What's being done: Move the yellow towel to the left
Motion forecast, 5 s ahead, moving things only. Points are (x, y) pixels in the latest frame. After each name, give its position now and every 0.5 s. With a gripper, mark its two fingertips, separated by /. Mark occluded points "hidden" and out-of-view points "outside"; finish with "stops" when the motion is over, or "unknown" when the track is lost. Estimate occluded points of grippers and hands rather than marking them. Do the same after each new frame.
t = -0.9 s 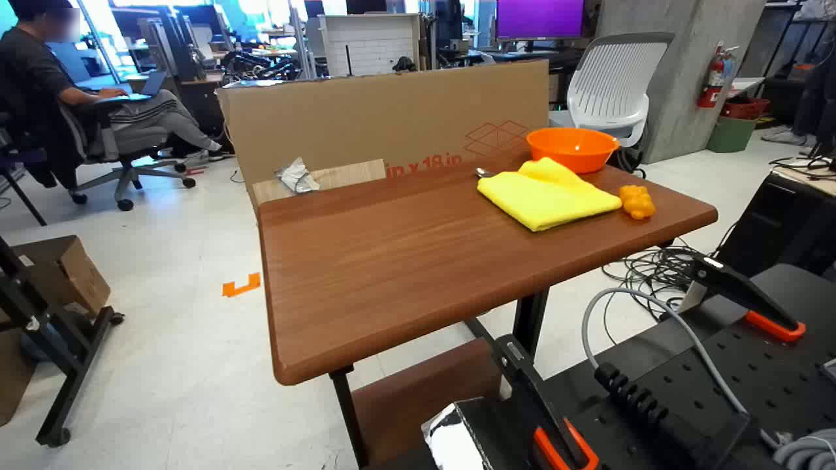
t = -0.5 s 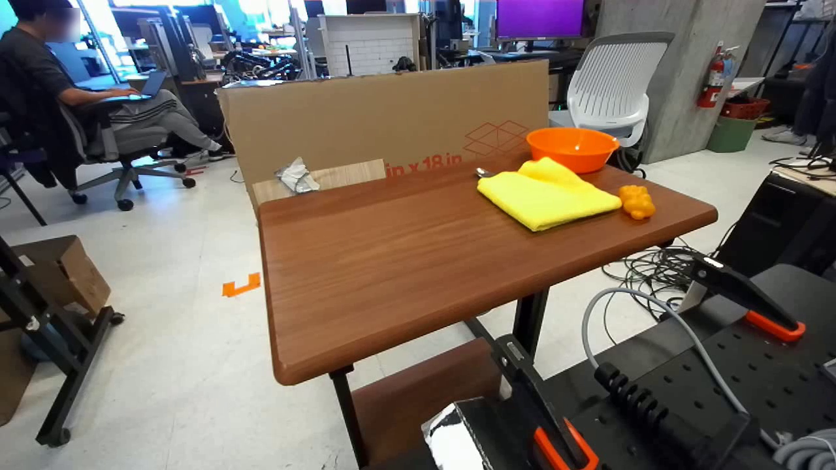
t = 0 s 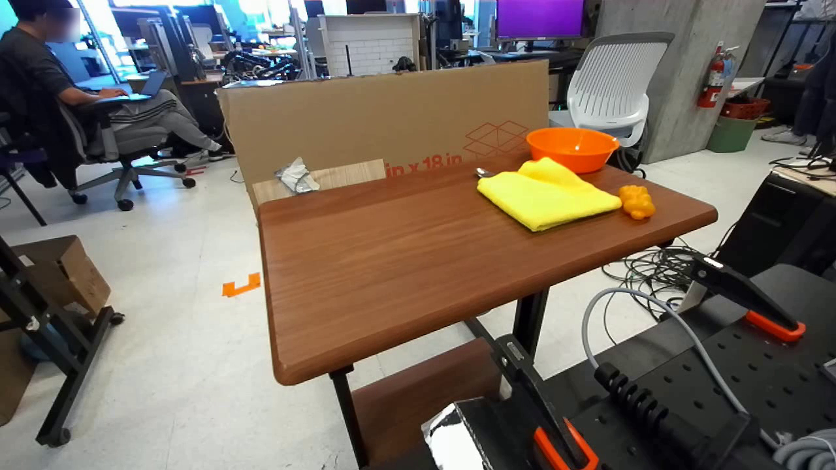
yellow towel: (546, 195) (546, 195) (546, 195) (546, 195) (546, 195) (546, 195) (542, 196) (535, 199) (529, 202) (495, 214) (456, 227)
gripper: outside outside (610, 13)/outside (611, 73)/(542, 62) (606, 128)/(543, 123) (603, 162)/(544, 160) (599, 186)/(541, 189) (587, 200)/(530, 206) (573, 202)/(517, 213) (543, 208)/(489, 225) (507, 217)/(452, 238)

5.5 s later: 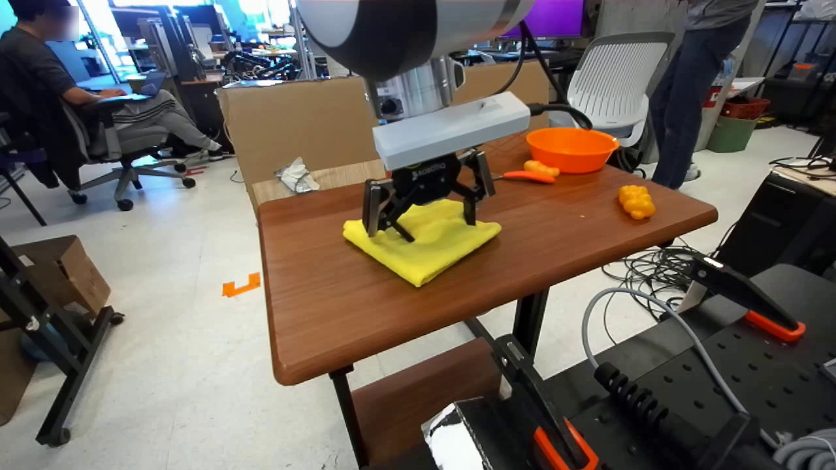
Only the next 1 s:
yellow towel: (421, 239) (398, 244) (375, 250)
gripper: (468, 228)/(409, 251) (438, 234)/(376, 259) (417, 220)/(351, 243)

